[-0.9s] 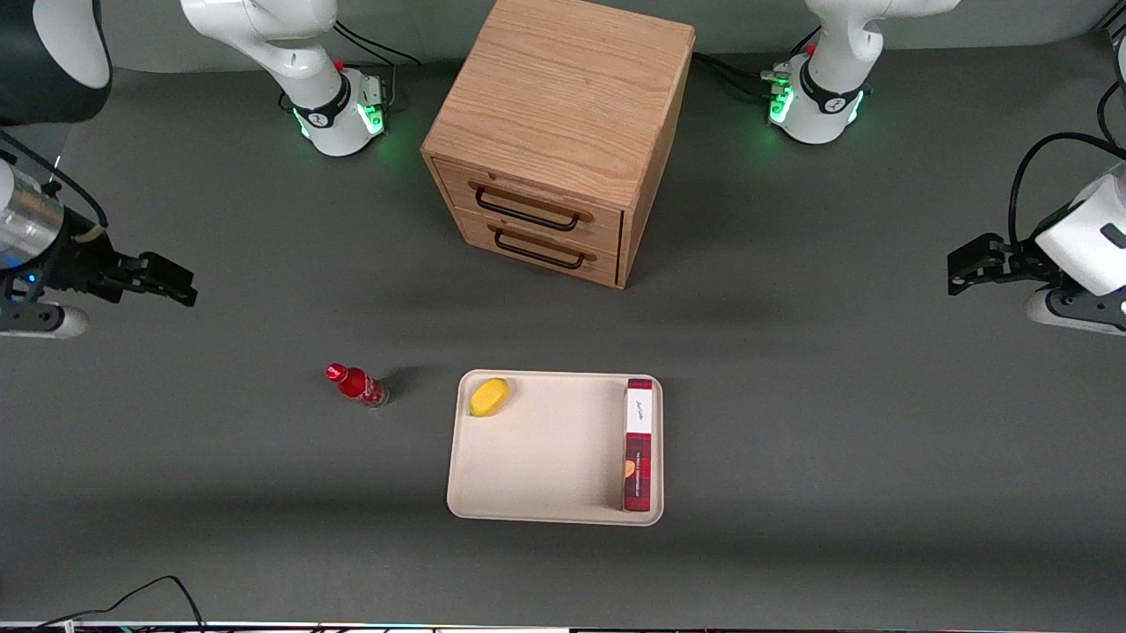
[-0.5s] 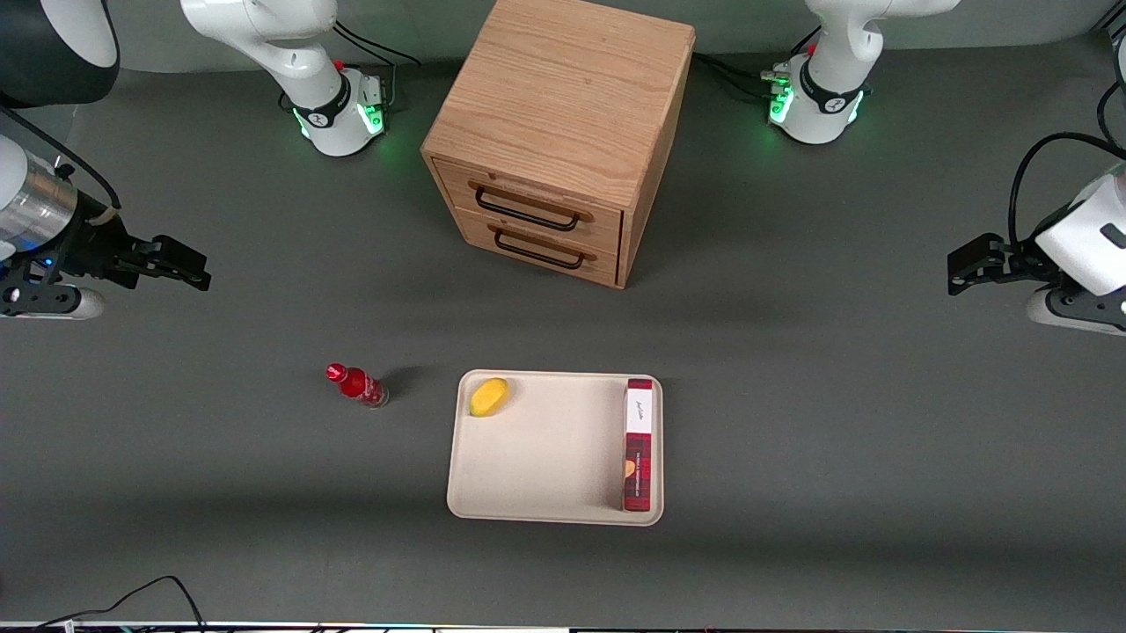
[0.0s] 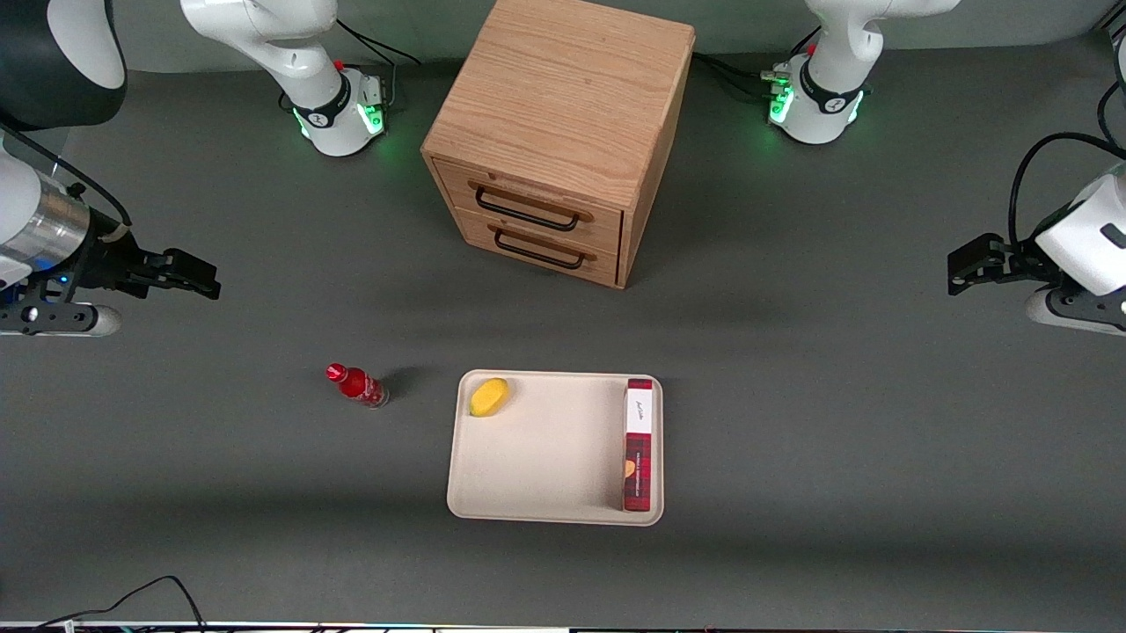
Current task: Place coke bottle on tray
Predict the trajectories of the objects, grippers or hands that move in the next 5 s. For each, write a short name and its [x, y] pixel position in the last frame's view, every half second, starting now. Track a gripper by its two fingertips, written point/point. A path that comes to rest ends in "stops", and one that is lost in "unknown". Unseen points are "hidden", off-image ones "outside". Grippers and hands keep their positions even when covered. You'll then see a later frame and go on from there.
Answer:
red coke bottle: [357, 385] [357, 385] [357, 385] [357, 385] [357, 385] [357, 385] [340, 369] [274, 323] [288, 329] [370, 391] [435, 456]
gripper: [151, 292]/[217, 293] [219, 345]/[279, 343] [282, 380]/[335, 376] [314, 379]/[363, 373] [324, 375]/[363, 370] [328, 376]/[348, 374] [309, 358]/[327, 356] [218, 298]/[240, 297] [236, 306]/[257, 304] [336, 379]/[357, 375] [407, 446]/[426, 440]

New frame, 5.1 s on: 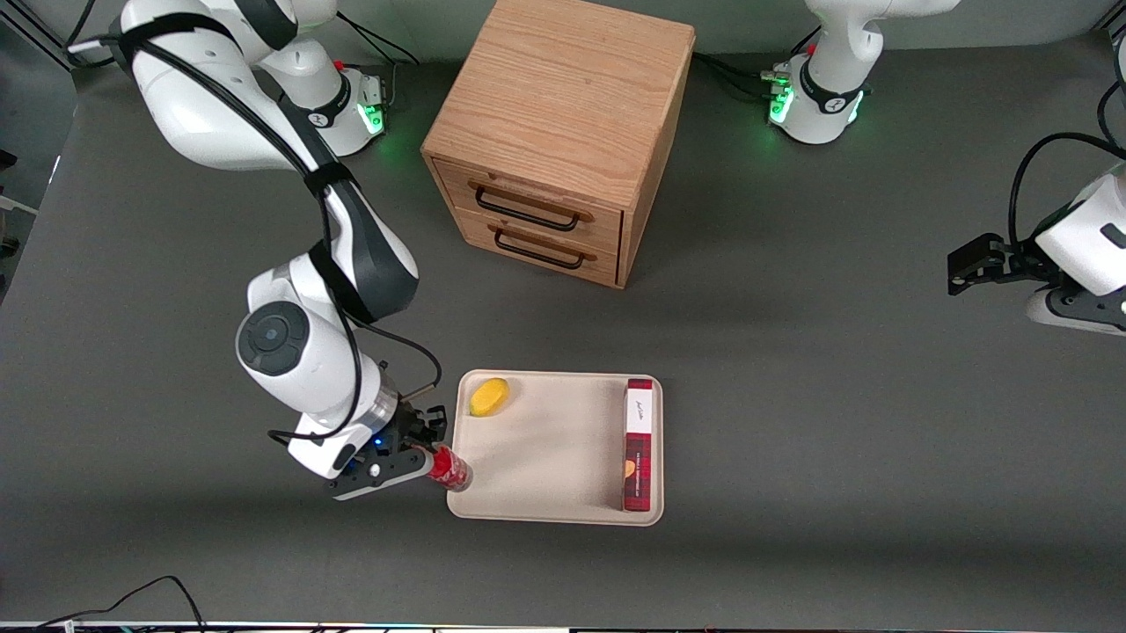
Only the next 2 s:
red coke bottle: [447, 468] [468, 470] stops
gripper: [415, 454]/[433, 448] [440, 458]/[457, 452] [438, 459]/[460, 452] [394, 468]/[450, 452] [263, 408]/[325, 399]

